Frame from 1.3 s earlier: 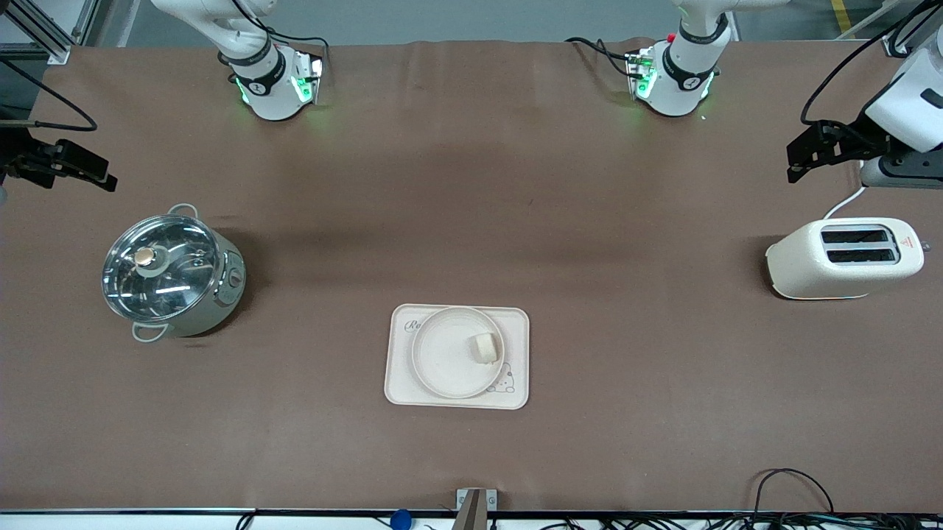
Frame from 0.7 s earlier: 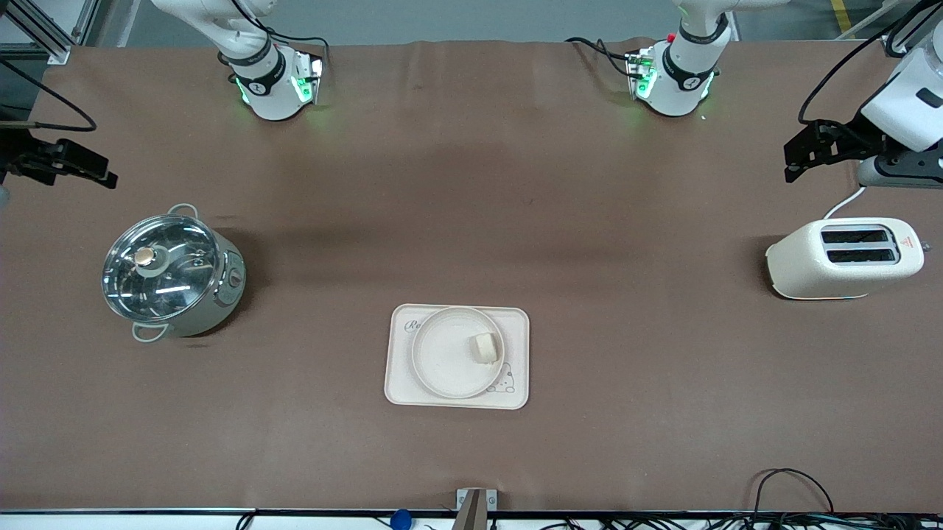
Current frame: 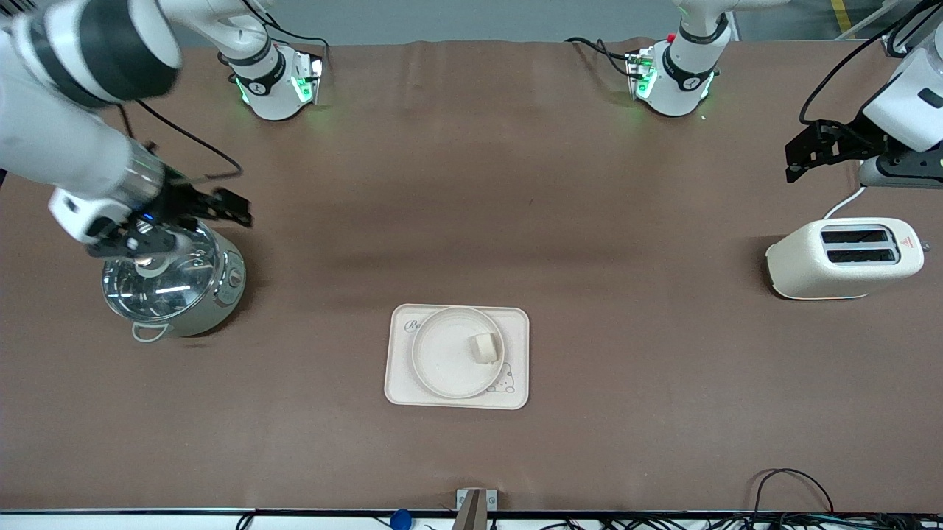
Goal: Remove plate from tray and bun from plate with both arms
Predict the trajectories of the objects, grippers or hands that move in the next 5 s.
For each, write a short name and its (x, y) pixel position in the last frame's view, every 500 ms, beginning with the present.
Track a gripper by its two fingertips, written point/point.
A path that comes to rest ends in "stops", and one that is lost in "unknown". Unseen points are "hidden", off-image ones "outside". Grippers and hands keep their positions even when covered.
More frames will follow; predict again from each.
round cream plate: (458, 352) (458, 352) (458, 352) (458, 352) (458, 355) (458, 360) (467, 319) (462, 262) (460, 248) stops
small white bun: (483, 347) (483, 347) (483, 347) (483, 347) (483, 351) (483, 358) (492, 316) (485, 257) (482, 241) stops
robot's left gripper: (791, 178)/(858, 182) (791, 179)/(858, 182) (791, 180)/(858, 183) (792, 180)/(859, 184) (792, 180)/(859, 184) (790, 182)/(857, 185) (786, 183)/(853, 187) (776, 191)/(840, 195) (734, 216)/(791, 212) (661, 254)/(711, 246) (567, 268)/(611, 256)
robot's right gripper: (199, 226)/(248, 222) (326, 302)/(366, 309) (388, 332)/(421, 344) (405, 343)/(435, 351) (411, 352)/(417, 353) (413, 355)/(415, 355) (419, 319)/(421, 319) (421, 256)/(423, 256) (417, 250)/(424, 249) (395, 260)/(427, 258) (329, 263)/(366, 268)

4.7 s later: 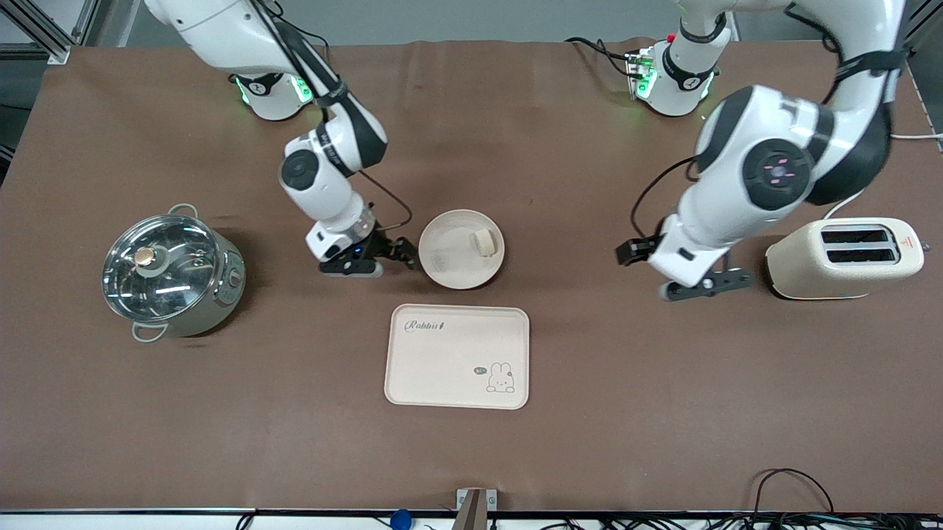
small white bun: (483, 241) (483, 241) (483, 241) hidden hidden hidden hidden (576, 291) (657, 311) (675, 315) (675, 315)
robot's left gripper: (627, 261)/(675, 252) (540, 270)/(582, 256) (490, 274)/(526, 256) (469, 259)/(500, 239) (468, 256)/(492, 241) (474, 251)/(484, 244) (486, 265)/(492, 261) (582, 305)/(589, 300) (673, 326)/(680, 320) (671, 330)/(686, 316) (683, 349)/(713, 325)
robot's right gripper: (375, 266)/(410, 266) (298, 258)/(337, 262) (129, 243)/(173, 244) (16, 214)/(75, 216) (10, 199)/(73, 199) (26, 192)/(89, 190) (22, 176)/(86, 175) (30, 174)/(93, 172) stops

